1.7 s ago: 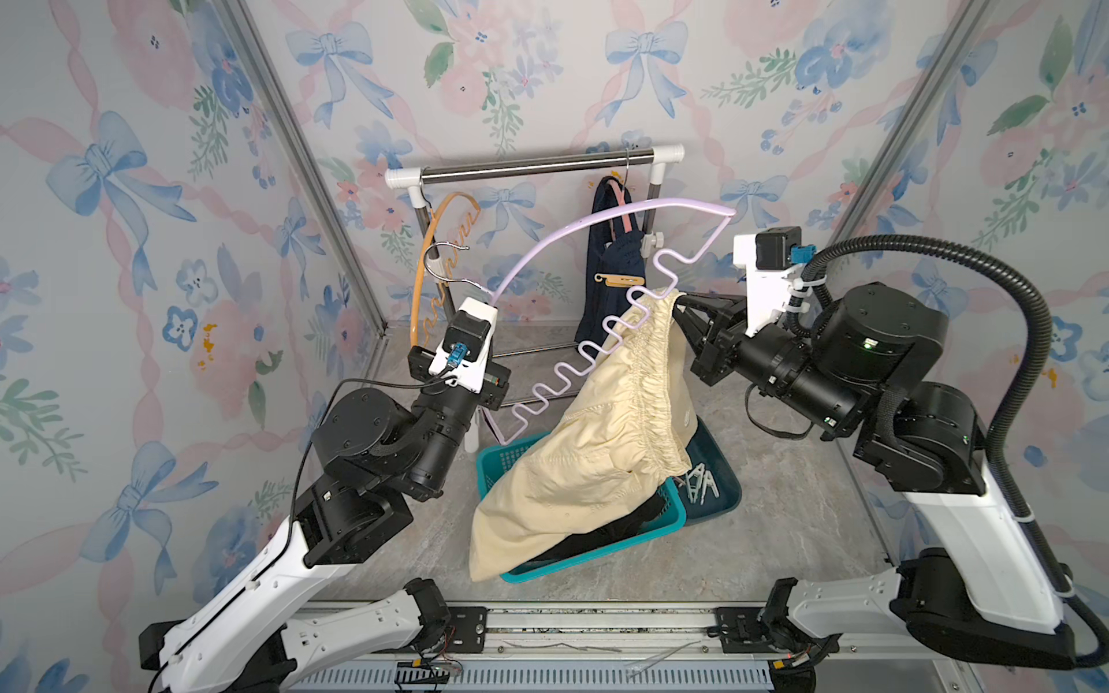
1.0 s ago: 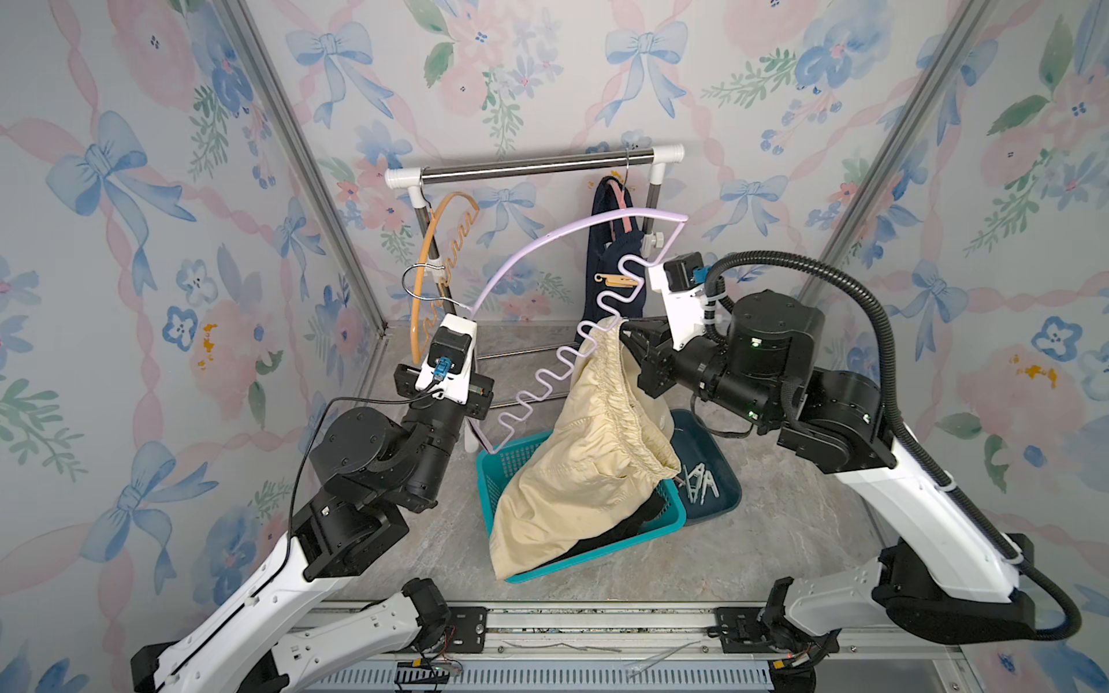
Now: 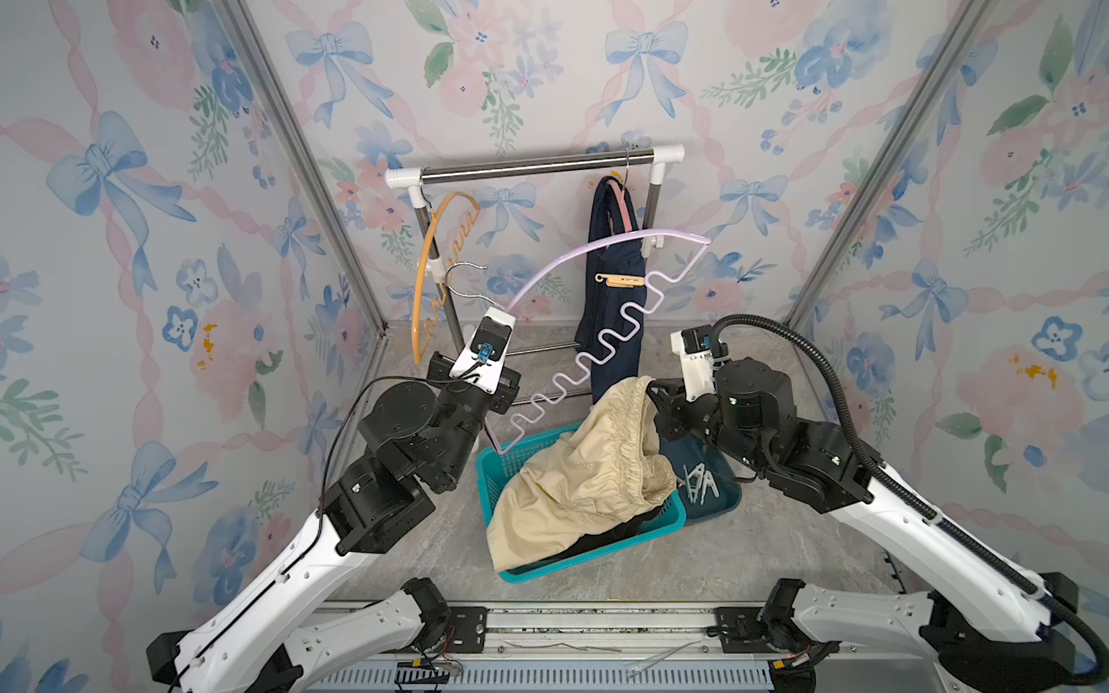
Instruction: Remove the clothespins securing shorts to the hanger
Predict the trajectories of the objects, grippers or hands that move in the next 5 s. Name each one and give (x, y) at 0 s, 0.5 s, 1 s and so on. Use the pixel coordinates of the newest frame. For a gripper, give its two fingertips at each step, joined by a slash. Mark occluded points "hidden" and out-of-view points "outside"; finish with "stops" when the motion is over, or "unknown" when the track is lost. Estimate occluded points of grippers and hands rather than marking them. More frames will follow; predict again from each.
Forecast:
lilac hanger: (574, 317) (571, 321) (566, 322) (564, 316) (561, 307) (566, 310) (576, 319) (584, 330) (588, 343) (588, 353) (590, 370)
robot's left gripper: (499, 324)/(501, 325) (498, 326)/(500, 327) (491, 326)/(494, 327) (499, 326)/(502, 327) (486, 310)/(489, 311) (486, 308)/(489, 309) (500, 317)/(502, 319) (516, 321)/(518, 323) (513, 328)/(515, 330) (537, 326)/(538, 328) (526, 319)/(527, 321)
robot's right gripper: (647, 384)/(649, 383) (596, 411)/(599, 410) (550, 450)/(552, 449) (540, 485)/(548, 481) (543, 466)/(570, 452) (621, 429)/(649, 426) (606, 441)/(634, 438) (592, 465)/(610, 462) (588, 459)/(610, 456) (636, 446)/(665, 441) (702, 455)/(737, 454)

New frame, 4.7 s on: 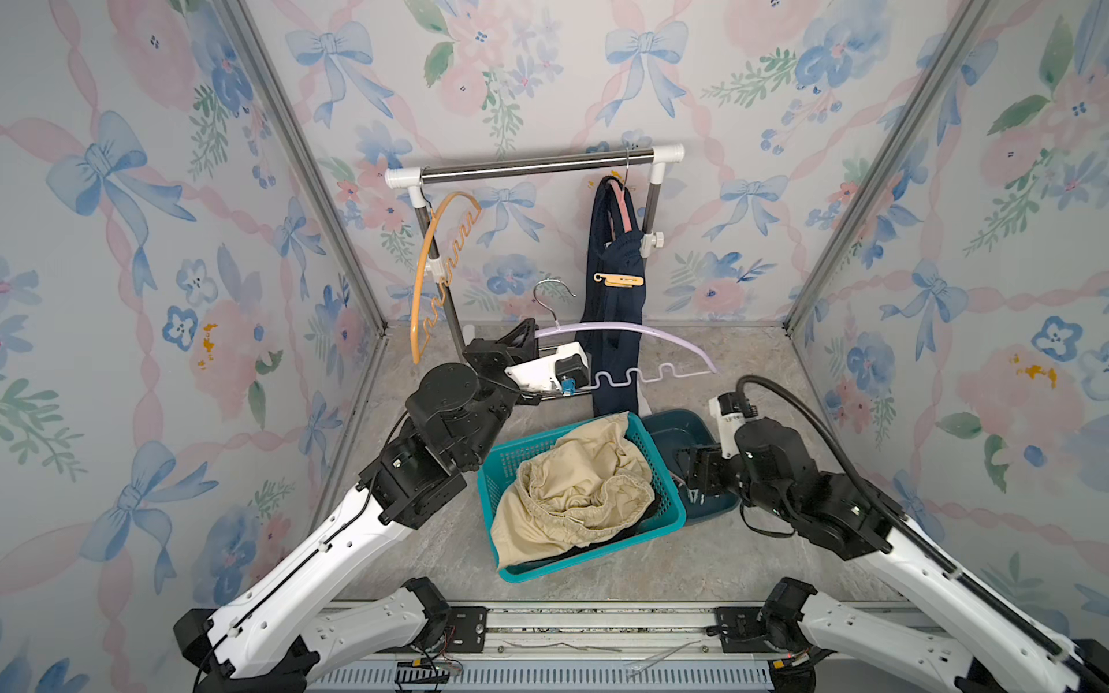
lilac hanger: (587, 357) (592, 380) (597, 402) (604, 419) (609, 427) (611, 439) (616, 460) (612, 467) (594, 455) (542, 419) (479, 373)
robot's left gripper: (533, 324)/(534, 326) (522, 323)/(523, 325) (544, 351)/(544, 352) (572, 366)/(572, 368) (579, 368)/(582, 385) (565, 374)/(584, 413) (578, 408)/(594, 441) (584, 439)/(591, 459) (582, 441)/(584, 445) (512, 396)/(516, 401) (440, 356)/(446, 360)
robot's right gripper: (674, 452)/(707, 449) (698, 444)/(735, 438) (692, 431)/(722, 404) (644, 415)/(654, 401) (646, 413)/(648, 409) (667, 418)/(669, 413) (667, 436)/(668, 430) (665, 436)/(666, 430) (659, 438)/(664, 418) (663, 420)/(693, 368) (701, 396)/(749, 374)

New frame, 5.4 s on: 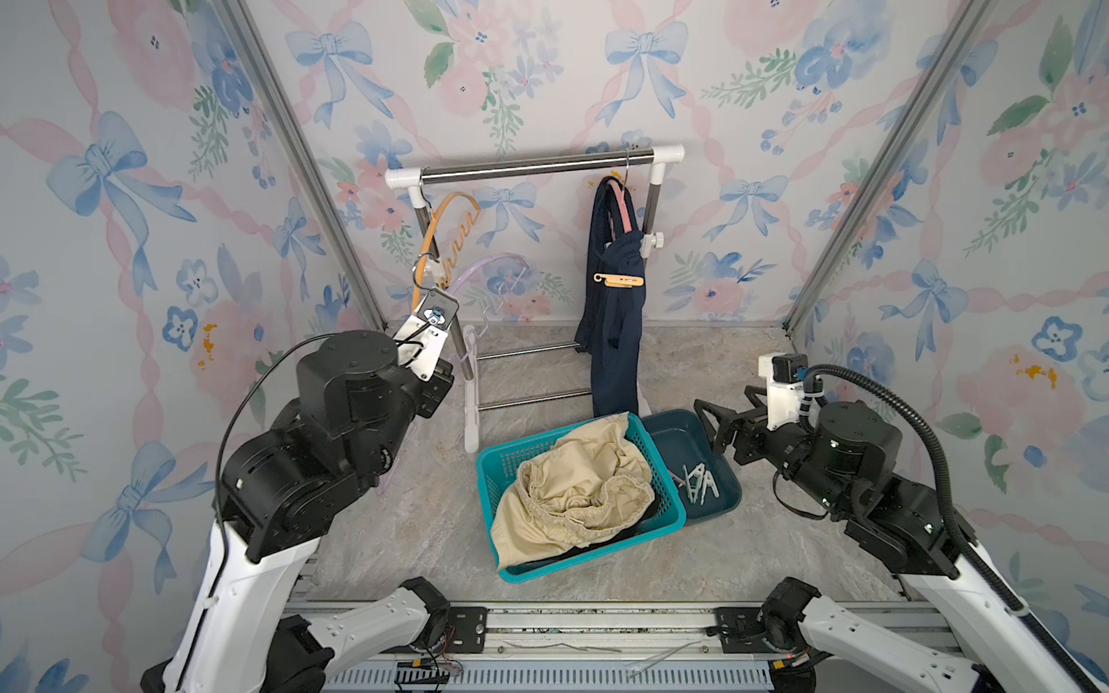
lilac hanger: (447, 343) (473, 298) (483, 262) (485, 237) (485, 237) (485, 248) (487, 250) (489, 251) (490, 254) (488, 260) (483, 260)
robot's left gripper: (423, 332)/(429, 335) (458, 294)/(463, 297) (470, 242)/(474, 245) (462, 223)/(467, 225) (464, 222)/(467, 224) (464, 232)/(466, 234) (461, 229)/(497, 253) (491, 235)/(538, 255) (564, 214)/(610, 233) (597, 219)/(640, 236) (608, 231)/(648, 250)
robot's right gripper: (696, 403)/(744, 389) (702, 412)/(749, 403) (696, 424)/(740, 417) (687, 432)/(729, 426) (679, 435)/(719, 429) (674, 435)/(714, 428) (675, 434)/(717, 427) (678, 435)/(722, 430) (677, 439)/(723, 436) (680, 445)/(727, 443) (676, 449)/(723, 446)

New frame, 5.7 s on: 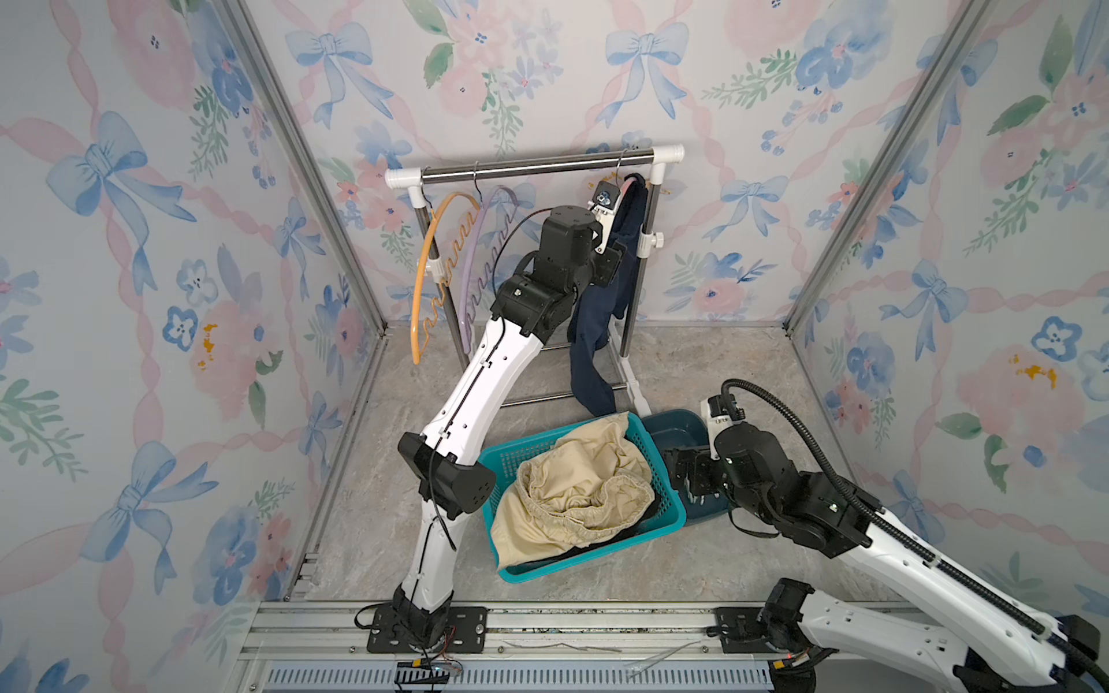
navy shorts: (601, 298) (603, 298) (603, 297) (594, 294) (575, 296) (573, 296) (561, 301) (546, 319) (542, 343) (547, 354) (536, 390)
pink hanger: (617, 220) (618, 218) (617, 218) (602, 213) (584, 209) (580, 208) (565, 219) (548, 251) (537, 290) (526, 302) (511, 330)
yellow clothespin: (648, 182) (670, 174) (673, 177) (648, 177) (627, 173) (625, 172) (614, 180) (603, 210) (611, 240) (628, 236) (625, 263)
robot's left gripper: (586, 228)/(618, 242) (598, 233)/(625, 246) (605, 234)/(611, 236) (583, 234)/(588, 237) (562, 226)/(568, 229) (560, 226)/(566, 228) (551, 227)/(557, 230) (530, 272)/(536, 274) (515, 330)/(522, 333) (487, 332)/(494, 336) (450, 340)/(458, 346)
robot's right gripper: (662, 453)/(709, 447) (661, 454)/(708, 448) (664, 454)/(710, 449) (667, 456)/(713, 451) (670, 455)/(716, 452) (672, 457)/(718, 453) (675, 456)/(721, 453) (674, 456)/(721, 451) (675, 451)/(722, 446) (678, 439)/(723, 436) (678, 428)/(723, 425)

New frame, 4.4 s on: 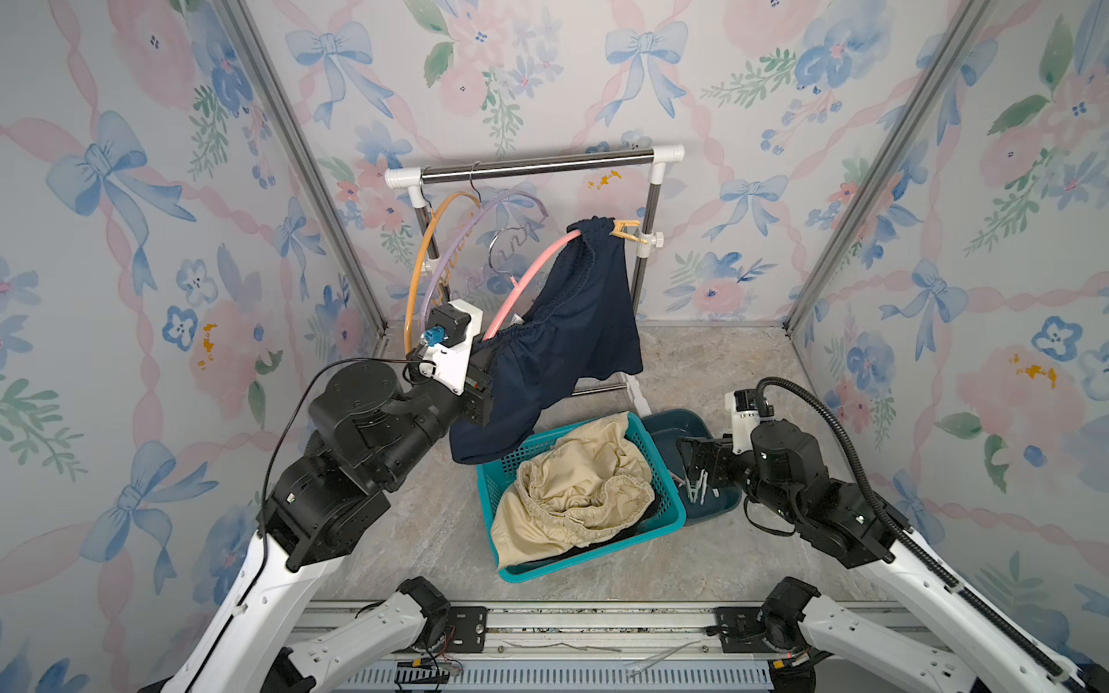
navy shorts: (549, 346) (538, 383) (527, 419) (547, 440) (555, 460) (551, 475) (551, 481) stops
pink hanger: (529, 296) (514, 325) (500, 353) (535, 379) (551, 402) (552, 425) (552, 439) stops
yellow clothespin: (629, 230) (626, 257) (623, 284) (657, 330) (661, 369) (666, 396) (673, 413) (680, 422) stops
robot's left gripper: (494, 338)/(501, 342) (454, 332)/(462, 338) (442, 405)/(449, 411) (488, 420)/(494, 426) (513, 434)/(518, 439) (507, 457)/(511, 463) (507, 468)/(512, 474) (509, 474)/(513, 481) stops
robot's right gripper: (678, 440)/(723, 437) (680, 430)/(724, 427) (669, 429)/(708, 424) (675, 432)/(713, 422) (686, 436)/(726, 417) (681, 434)/(722, 412) (666, 441)/(702, 416) (661, 444)/(694, 406) (668, 437)/(695, 398) (663, 434)/(681, 406) (671, 420)/(676, 413)

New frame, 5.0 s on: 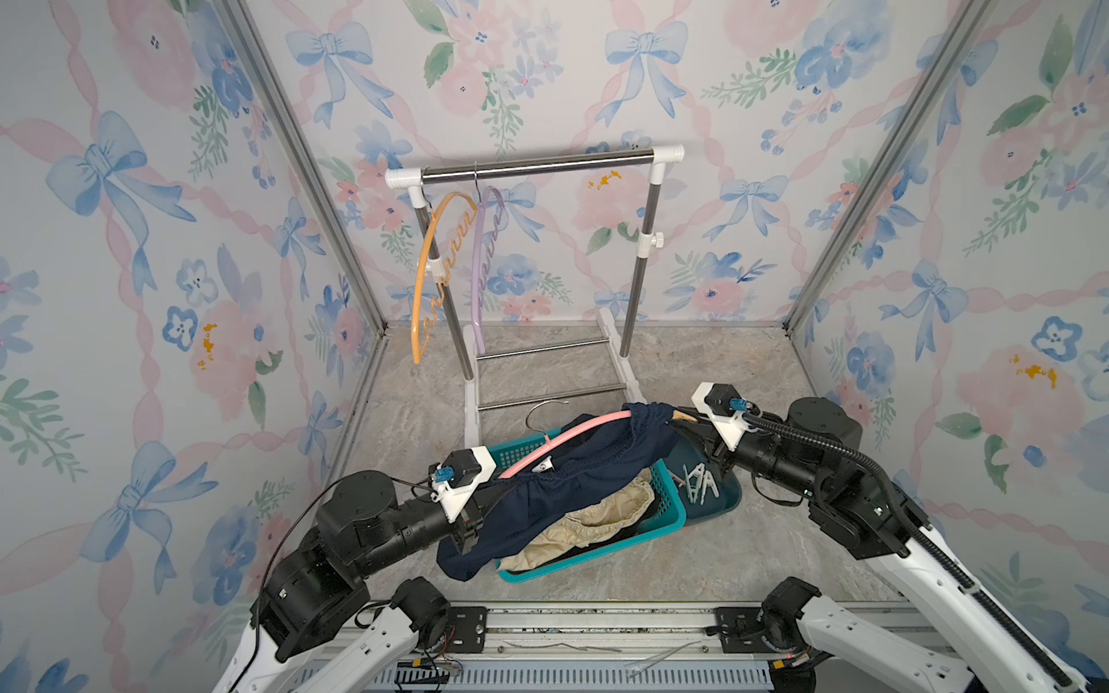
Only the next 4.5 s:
pink hanger: (556, 444) (556, 437) (535, 418) (541, 419) (542, 419) (547, 423) (561, 421) (578, 416) (585, 413) (591, 411)
yellow clothespin: (686, 419) (688, 418) (698, 421) (702, 450) hidden (688, 499) stops
robot's left gripper: (515, 474)/(518, 480) (512, 465)/(516, 471) (495, 449)/(500, 455) (497, 449)/(502, 455) (497, 449)/(502, 455) (498, 450)/(503, 456) (517, 447)/(521, 453) (535, 438)/(539, 444) (542, 423)/(546, 429) (553, 426)/(557, 432)
robot's right gripper: (671, 420)/(676, 412) (676, 420)/(682, 412) (690, 423)/(697, 415) (691, 453)/(698, 450) (687, 469)/(695, 469) (679, 468)/(705, 469) (687, 448)/(715, 448) (617, 435)/(641, 415) (574, 419)/(596, 395) (573, 391)/(594, 370)

